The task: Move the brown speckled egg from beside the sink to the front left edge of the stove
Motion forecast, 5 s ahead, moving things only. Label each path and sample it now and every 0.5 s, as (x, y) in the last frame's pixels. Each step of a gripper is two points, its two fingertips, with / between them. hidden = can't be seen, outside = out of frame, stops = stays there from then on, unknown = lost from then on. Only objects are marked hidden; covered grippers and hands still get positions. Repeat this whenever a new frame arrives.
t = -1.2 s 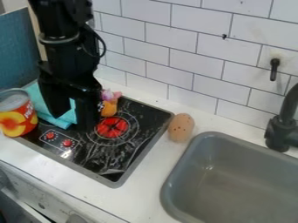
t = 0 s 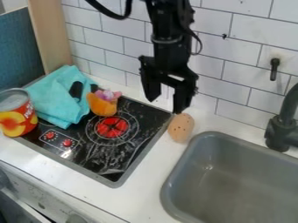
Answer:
brown speckled egg: (181, 128) (181, 129) (182, 130) (162, 133) (131, 137) (99, 142) (68, 142) (52, 144) (53, 152) (57, 160) (59, 165)
black robot gripper: (151, 101)/(177, 114) (160, 112)/(185, 124) (169, 122)/(192, 135) (154, 130)/(177, 142) (122, 135)/(146, 147) (90, 140)/(116, 152) (60, 140)/(86, 151) (43, 141)/(69, 152) (45, 147)/(71, 159) (50, 154)/(77, 165) (52, 158)/(80, 169)

